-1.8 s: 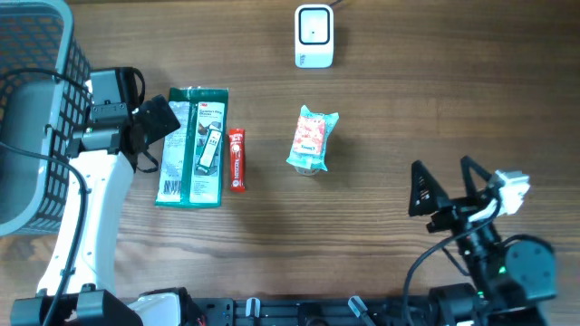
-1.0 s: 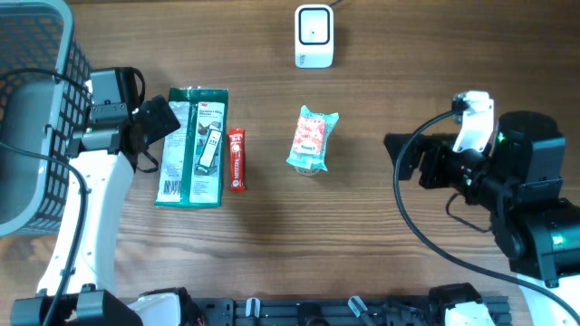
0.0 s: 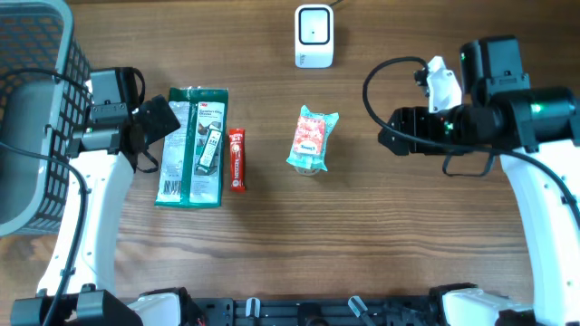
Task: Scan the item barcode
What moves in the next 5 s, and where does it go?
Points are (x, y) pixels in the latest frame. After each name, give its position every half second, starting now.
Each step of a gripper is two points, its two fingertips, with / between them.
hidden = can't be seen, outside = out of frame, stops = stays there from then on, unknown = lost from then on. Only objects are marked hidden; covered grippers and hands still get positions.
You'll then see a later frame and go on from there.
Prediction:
robot's right gripper: (380, 138)/(412, 139) (355, 149)/(385, 146) (338, 154)/(364, 151) (322, 142)/(340, 141) (321, 142)/(336, 142) (319, 139)/(333, 139) (312, 141)/(327, 141) (311, 141)/(327, 141) (313, 146)/(330, 145) (312, 142)/(328, 141) (312, 140)/(326, 139)

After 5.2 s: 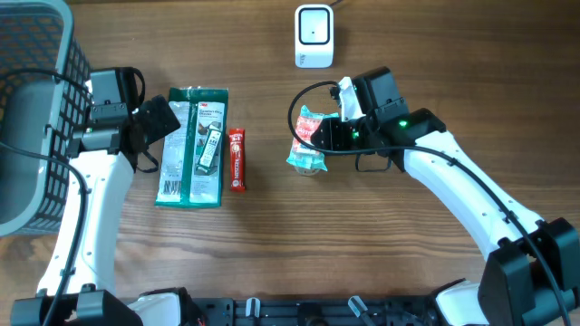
pink tissue pack: (309, 136) (313, 132) (346, 115) (351, 136) (353, 210) (354, 239) hidden hidden hidden (351, 211) (351, 211)
robot's right gripper: (313, 140)/(325, 139) (322, 132)/(322, 132) (368, 111)/(368, 111) (369, 135)/(369, 135) (378, 167)/(378, 167) (389, 167)/(398, 166) (371, 218)/(376, 219) (339, 267)/(340, 267) (351, 270)/(352, 270) (369, 223)/(373, 224) (374, 196)/(379, 198)

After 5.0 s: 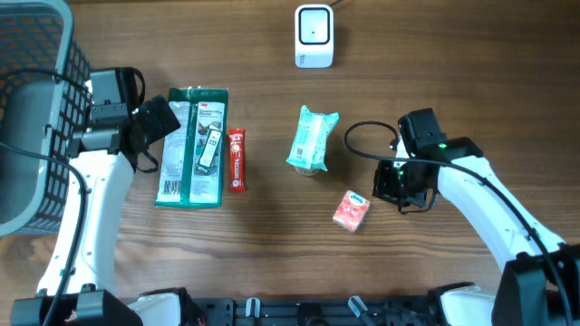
pink tissue pack: (351, 211) (351, 211) (351, 211) (346, 210) (345, 204) (339, 193) (330, 197) stops
robot's right gripper: (374, 196)/(379, 198) (361, 214)/(367, 217) (359, 214)/(365, 217) (352, 215)/(358, 218) (359, 206)/(359, 206) (348, 196)/(348, 196) (324, 174)/(346, 178) (317, 133)/(336, 134) (321, 137)/(324, 137) (335, 126)/(336, 126) (335, 131)/(355, 133)

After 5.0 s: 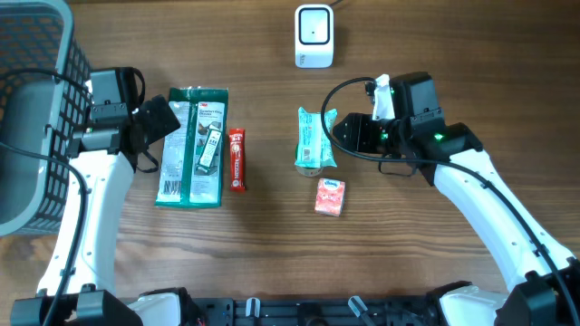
teal wipes packet: (315, 139) (315, 138) (331, 146) (355, 159) (355, 159) (355, 159) (355, 159) (366, 156) (377, 160) (371, 159) (371, 159)
robot's right gripper: (335, 131)/(355, 133) (317, 139)/(330, 140) (327, 129)/(327, 129) (382, 153)/(382, 153) (378, 161)/(392, 162) (360, 152)/(377, 154) (338, 158)/(358, 158) (352, 152)/(353, 152) (377, 153)/(378, 153) (378, 155)/(380, 155) (367, 152)/(379, 153)

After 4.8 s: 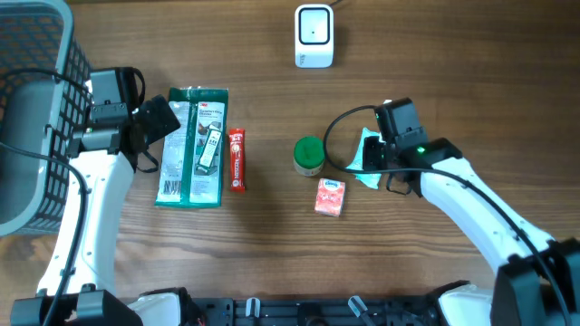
robot's right gripper: (370, 152)/(382, 152) (362, 155)/(375, 155) (361, 155)/(376, 155) (361, 155)/(376, 155) (358, 150)/(378, 151) (363, 145)/(385, 146) stops

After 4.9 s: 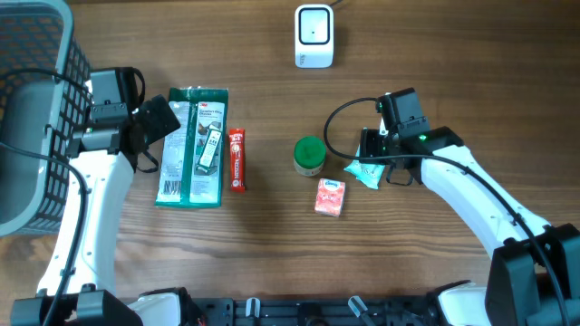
teal wipes packet: (371, 159) (371, 159) (371, 159) (371, 159) (372, 158) (374, 150) (369, 141) (365, 146) (369, 150) (391, 152) (394, 153)
robot's right gripper: (362, 147)/(387, 148) (361, 137)/(387, 138) (365, 136)/(393, 136) (362, 143)/(391, 143) (354, 158)/(378, 162) (369, 150)/(370, 151) (384, 138)/(384, 138) (364, 150)/(365, 150) (378, 154)/(379, 154) (402, 161)/(402, 162) (418, 151)/(422, 154)

